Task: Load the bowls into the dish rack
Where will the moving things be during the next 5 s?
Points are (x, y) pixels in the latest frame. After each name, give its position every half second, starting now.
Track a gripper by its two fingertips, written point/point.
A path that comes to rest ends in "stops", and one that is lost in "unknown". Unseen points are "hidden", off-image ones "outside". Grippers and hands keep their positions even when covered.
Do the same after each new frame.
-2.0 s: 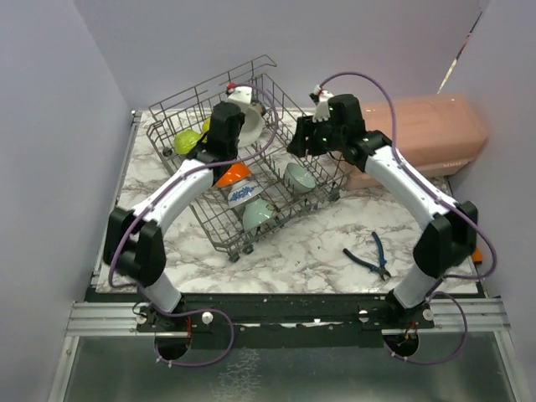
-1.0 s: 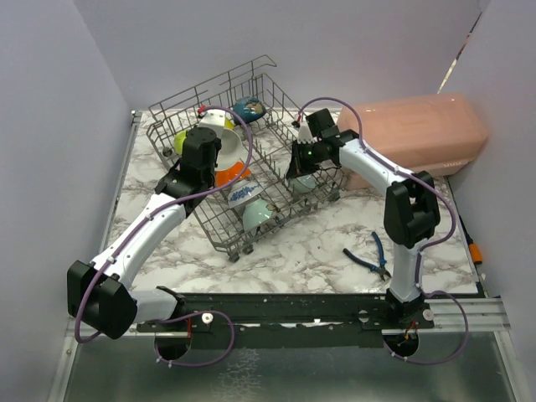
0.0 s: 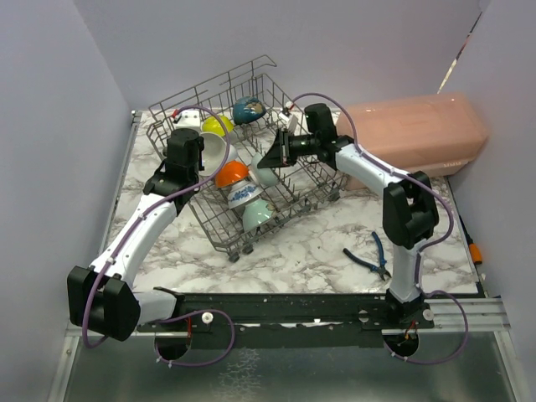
cream bowl with tan outside: (209, 153) (209, 153) (210, 154) (210, 158) (210, 158) (213, 159) (219, 159) (227, 158) hidden hidden hidden
pale green bowl: (264, 171) (274, 184) stops
robot's left gripper: (187, 152)/(188, 152) (186, 151)/(187, 151) (187, 154)/(188, 154) (190, 156)/(191, 156) (190, 156)/(191, 156) (192, 156)/(193, 156) (199, 156)/(200, 156) (213, 155)/(214, 155) (224, 149)/(225, 149) (253, 130)/(254, 130) (272, 136)/(273, 137)
robot's right gripper: (257, 168)/(258, 168) (263, 168)/(278, 167) (292, 182)/(304, 179) (294, 193)/(302, 191) (298, 200)/(300, 199) (300, 199)/(301, 199) (302, 198)/(302, 198) (305, 197)/(305, 197) (303, 172)/(316, 168) (307, 162)/(326, 157) (320, 167)/(342, 165)

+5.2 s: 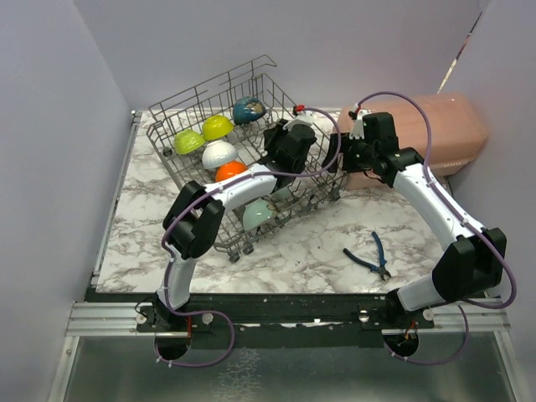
robot's left gripper: (266, 132)/(267, 132) (262, 126)/(262, 126) (266, 125)/(267, 126) (264, 124)/(282, 134) (256, 109)/(284, 118) (250, 112)/(274, 115) (261, 126)/(282, 127) (272, 128)/(287, 128) (273, 128)/(275, 128) (276, 124)/(278, 124) (269, 119)/(277, 122)
robot's right gripper: (323, 165)/(345, 163) (324, 169)/(346, 167) (326, 168)/(348, 167) (325, 168)/(348, 167) (310, 155)/(326, 152) (290, 140)/(296, 139) (284, 153)/(287, 152) (287, 158)/(287, 158) (290, 158)/(290, 158) (290, 152)/(303, 151) (292, 139)/(293, 139)

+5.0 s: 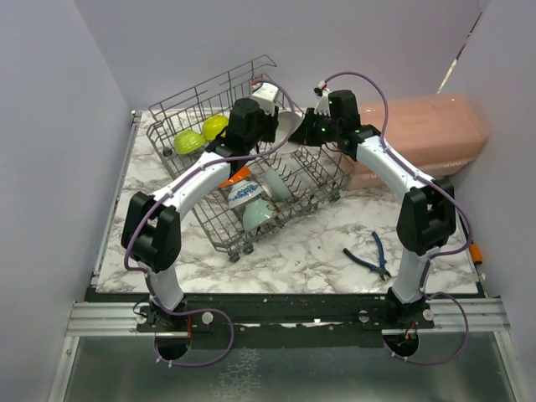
cream bowl with tan outside: (286, 132) (288, 144) (288, 147) (289, 142) (287, 136) (283, 131) (282, 132) hidden hidden hidden hidden
robot's left gripper: (270, 119)/(277, 122) (257, 116)/(278, 120) (269, 136)/(285, 138) (281, 156)/(294, 158) (275, 144)/(289, 149) (263, 135)/(280, 141) (271, 138)/(286, 150) (272, 135)/(283, 150) (275, 136)/(285, 153) (276, 139)/(285, 155) (275, 139)/(285, 157)
robot's right gripper: (292, 139)/(293, 139) (291, 147)/(292, 147) (291, 150)/(292, 150) (289, 146)/(290, 145) (286, 139)/(291, 136) (295, 135)/(310, 132) (304, 134)/(319, 132) (303, 137)/(320, 135) (298, 137)/(313, 135) (291, 134)/(304, 133) (291, 138)/(302, 136)

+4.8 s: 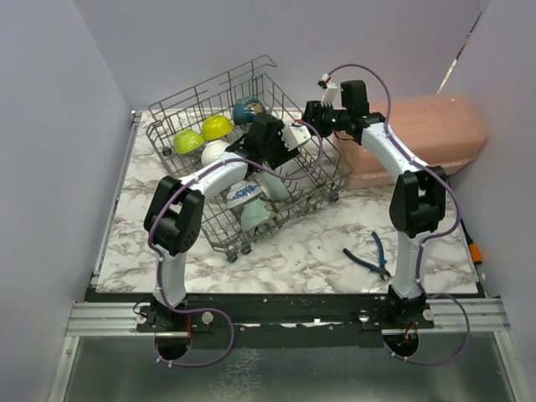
pale green bowl: (274, 185) (273, 185) (273, 185) (273, 185) (273, 185) (273, 185) (273, 184) (278, 161) (280, 158) (280, 161) (281, 164)
robot's left gripper: (276, 139)/(284, 156) (272, 135)/(286, 158) (273, 126)/(289, 151) (257, 140)/(283, 154) (255, 172)/(282, 172) (223, 158)/(250, 153) (216, 155)/(244, 148) (231, 154)/(256, 144) (258, 157)/(275, 143) (267, 168)/(283, 152) (274, 167)/(288, 153)
robot's right gripper: (290, 136)/(301, 135) (291, 140)/(302, 139) (289, 140)/(301, 140) (292, 145)/(307, 144) (298, 147)/(313, 145) (270, 175)/(277, 171) (270, 182)/(270, 182) (271, 166)/(271, 165) (277, 165)/(277, 164) (275, 167)/(275, 167) (274, 171)/(275, 170)

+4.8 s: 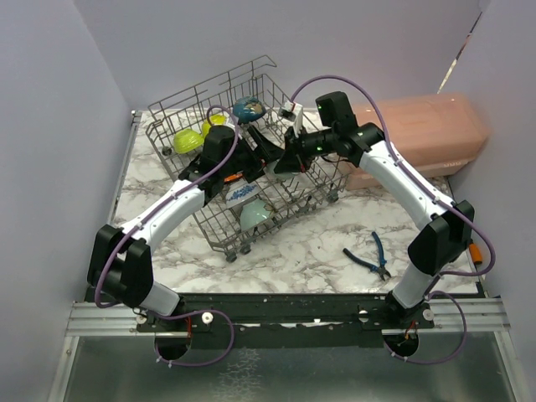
pale green bowl: (280, 163) (283, 164) (283, 149) (279, 126) (275, 124) (275, 127) (275, 127) (276, 128) (276, 128) (274, 127) (268, 123)
robot's left gripper: (273, 168)/(288, 154) (274, 163)/(288, 151) (271, 151)/(282, 144) (269, 115)/(284, 117) (266, 116)/(280, 126) (273, 118)/(284, 131) (273, 121)/(284, 135) (272, 128)/(282, 142) (272, 127)/(281, 142) (273, 125)/(281, 139) (268, 118)/(277, 131)
robot's right gripper: (274, 170)/(274, 170) (273, 170)/(275, 168) (272, 166)/(280, 157) (293, 154)/(307, 148) (300, 157)/(314, 153) (300, 156)/(314, 153) (301, 156)/(315, 153) (300, 157)/(315, 154) (299, 161)/(313, 159) stops

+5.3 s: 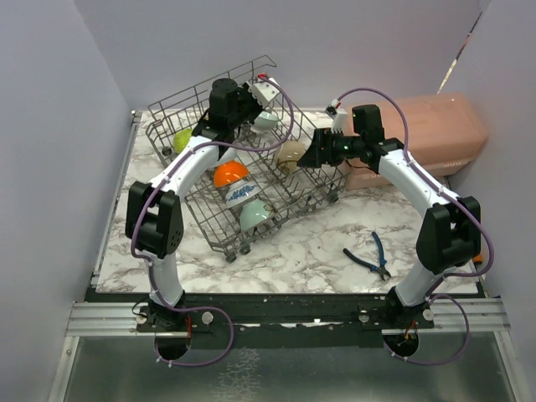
robot's left gripper: (265, 98)/(265, 98) (249, 93)/(263, 103) (236, 120)/(259, 111) (255, 125)/(261, 120) (250, 125)/(251, 125) (256, 116)/(257, 117) (248, 100)/(249, 100) (253, 107)/(254, 107) (258, 110)/(259, 110) (257, 113)/(258, 113) (263, 122)/(266, 124)
robot's right gripper: (299, 163)/(312, 161) (297, 156)/(310, 153) (295, 151)/(308, 148) (295, 153)/(308, 150) (295, 156)/(309, 154) (296, 156)/(309, 154) (297, 156)/(311, 155) (297, 157)/(311, 155) (299, 158)/(313, 156) stops

